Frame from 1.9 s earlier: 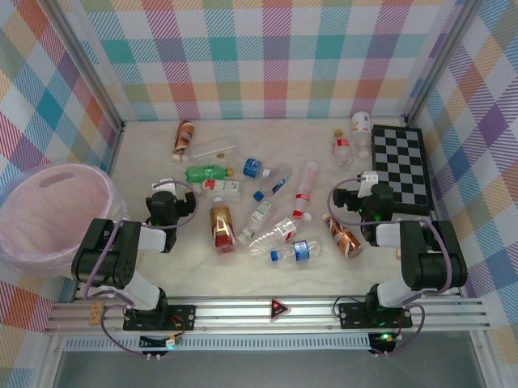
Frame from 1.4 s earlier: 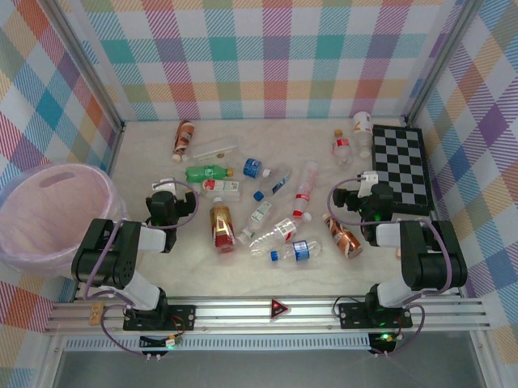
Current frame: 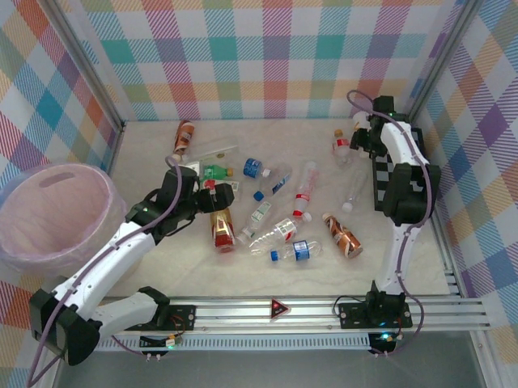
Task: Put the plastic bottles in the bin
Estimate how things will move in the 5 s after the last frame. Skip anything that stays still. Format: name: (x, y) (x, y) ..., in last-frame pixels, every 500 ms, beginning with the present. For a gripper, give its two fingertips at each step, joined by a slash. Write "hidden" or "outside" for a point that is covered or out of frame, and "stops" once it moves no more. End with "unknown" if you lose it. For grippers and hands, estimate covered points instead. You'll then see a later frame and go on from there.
clear bottle with white label: (361, 134) (361, 134) (360, 136) (360, 139) (359, 140) (358, 141) (357, 143) (357, 146) (352, 144) (315, 150) (287, 154)
small red-label bottle with yellow cap: (342, 149) (342, 149) (342, 149) (341, 149) (341, 149) (341, 149) (332, 148) stops
robot's left gripper: (202, 197)/(229, 192) (205, 198)/(231, 193) (206, 199)/(232, 193) (218, 191)/(242, 184) (228, 184)/(250, 176) (228, 184)/(250, 176) (228, 183)/(249, 175) (227, 183)/(249, 175) (234, 178)/(253, 170) (259, 164)/(270, 151) (282, 165)/(294, 151)
robot's right gripper: (357, 147)/(373, 152) (355, 146)/(371, 150) (357, 149)/(364, 151) (365, 141)/(373, 143) (358, 146)/(372, 151) (354, 141)/(369, 146) (353, 143)/(365, 148) (354, 150)/(367, 155) (359, 136)/(371, 141) (322, 155)/(330, 159) (297, 167)/(302, 169)

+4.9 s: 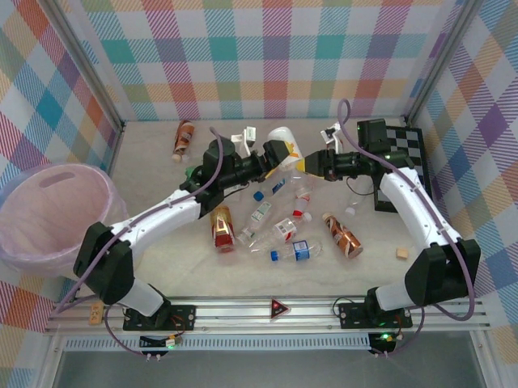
clear bottle with white label: (288, 154) (285, 152) (280, 145) (211, 131) (80, 130) hidden hidden hidden hidden (102, 232) (103, 231)
bin with pink liner: (69, 224) (69, 224) (69, 224) (69, 224) (69, 224) (69, 224) (69, 224) (72, 225) (80, 224) (89, 219) (91, 217)
robot's left gripper: (280, 163)/(292, 150) (286, 161)/(294, 151) (286, 153)/(295, 144) (227, 127)/(242, 120) (60, 143)/(83, 130) (44, 177)/(65, 164) (70, 210)/(88, 198) (79, 211)/(96, 199) (82, 216)/(112, 195) (94, 203)/(121, 182) (80, 192)/(113, 174)
robot's right gripper: (299, 167)/(304, 170) (294, 165)/(299, 168) (304, 151)/(313, 157) (330, 149)/(341, 159) (325, 166)/(334, 179) (324, 168)/(333, 181) (325, 169)/(334, 182) (324, 171)/(337, 185) (322, 173)/(335, 188) (318, 178)/(337, 191) (333, 212)/(360, 222)

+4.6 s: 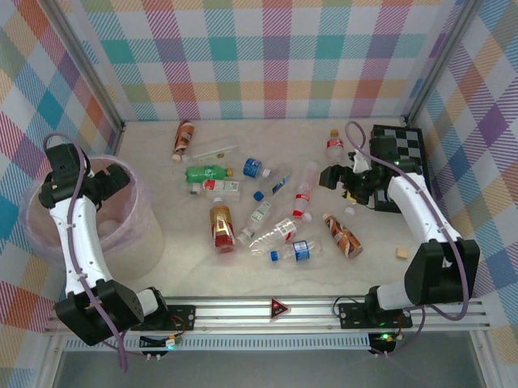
brown coffee bottle: (343, 236) (343, 236) (341, 238) (340, 230) (304, 203) (276, 182) (272, 194) (304, 240) (336, 277) (341, 286) (339, 287)
robot's left gripper: (92, 199)/(120, 179) (77, 190)/(111, 172) (124, 166)/(155, 153) (219, 173)/(246, 168) (260, 170)/(282, 163) (274, 167)/(287, 160) (270, 165)/(281, 161) (259, 156)/(267, 154) (247, 163)/(260, 160) (249, 164)/(262, 161) (245, 161)/(257, 158)
robot's right gripper: (321, 184)/(342, 195) (333, 222)/(360, 232) (329, 239)/(355, 249) (330, 238)/(347, 244) (298, 193)/(311, 194) (270, 193)/(279, 191) (263, 190)/(281, 186) (285, 186)/(306, 185) (326, 235)/(356, 239) (332, 266)/(361, 273) (323, 285)/(352, 294)

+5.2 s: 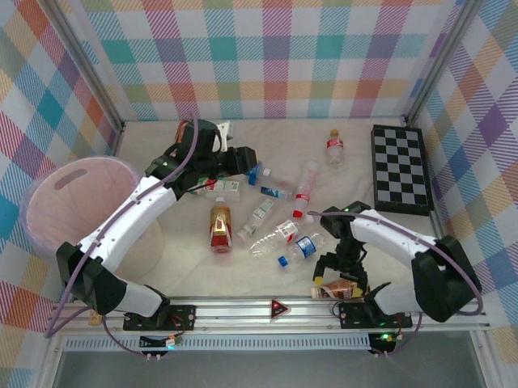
brown coffee bottle: (338, 289) (338, 280) (330, 252) (322, 223) (307, 189) (293, 175) (287, 166) (262, 139) (154, 139) (104, 172) (106, 203)
robot's left gripper: (242, 161)/(255, 158) (238, 159)/(250, 156) (238, 159)/(250, 156) (237, 160)/(250, 157) (270, 180)/(291, 182) (281, 185)/(301, 188) (288, 181)/(298, 182) (271, 164)/(281, 164) (136, 143)/(147, 138) (111, 197)/(120, 188) (112, 224)/(122, 216)
robot's right gripper: (322, 286)/(351, 295) (322, 268)/(350, 276) (321, 268)/(343, 275) (321, 245)/(337, 251) (301, 167)/(313, 174) (290, 161)/(301, 168) (287, 153)/(303, 167) (326, 136)/(337, 153) (324, 163)/(341, 177) (326, 172)/(347, 185) (328, 179)/(350, 192)

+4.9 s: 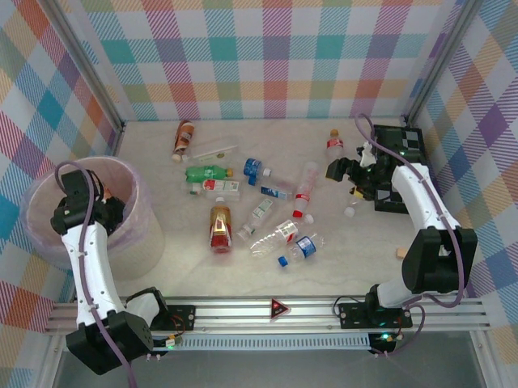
brown coffee bottle: (105, 202) (110, 209) hidden (113, 221) hidden hidden hidden hidden hidden hidden hidden
unlabelled clear bottle with white cap: (358, 194) (358, 194) (358, 194) (358, 194) (360, 196) (352, 186) (332, 171) (297, 171) (285, 170) (283, 170) (245, 150)
robot's left gripper: (112, 222)/(122, 213) (120, 232)/(129, 225) (117, 236)/(138, 217) (104, 222)/(130, 201) (79, 205)/(108, 182) (107, 193)/(128, 172) (189, 171)/(213, 161) (252, 166)/(276, 158) (279, 163)/(296, 157) (280, 162)/(292, 157) (254, 148)/(267, 145)
robot's right gripper: (328, 178)/(350, 191) (331, 184)/(353, 198) (339, 193)/(363, 207) (341, 200)/(365, 214) (346, 201)/(360, 209) (346, 190)/(357, 197) (327, 182)/(337, 186) (284, 188)/(292, 186) (277, 186)/(284, 184) (273, 185)/(287, 180) (302, 180)/(323, 176)

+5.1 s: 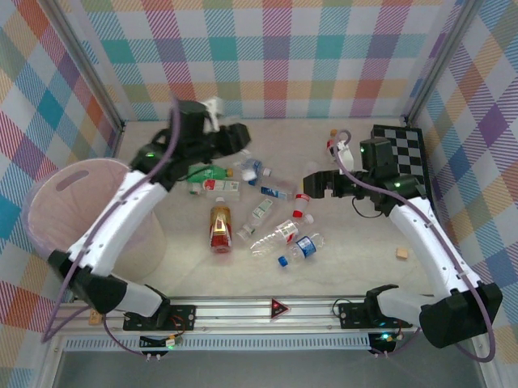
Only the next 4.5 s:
unlabelled clear bottle with white cap: (236, 145) (118, 159) (103, 192) (108, 209) hidden hidden hidden (117, 218) hidden hidden
small red-label bottle with yellow cap: (335, 148) (335, 148) (335, 148) (335, 148) (335, 148) (335, 148) (335, 148) (336, 147) (316, 148) (282, 158)
robot's left gripper: (235, 138)/(247, 134) (111, 153)/(126, 145) (89, 188)/(100, 179) (107, 216)/(118, 208) (102, 224)/(131, 205) (83, 202)/(116, 182) (100, 193)/(131, 173) (128, 182)/(154, 165) (203, 164)/(229, 154) (249, 158)/(272, 148)
robot's right gripper: (303, 184)/(324, 181) (303, 188)/(325, 186) (304, 189)/(327, 187) (314, 182)/(339, 183) (317, 170)/(343, 173) (327, 143)/(351, 149) (326, 160)/(344, 166) (330, 163)/(344, 168) (315, 161)/(328, 164) (278, 188)/(287, 184)

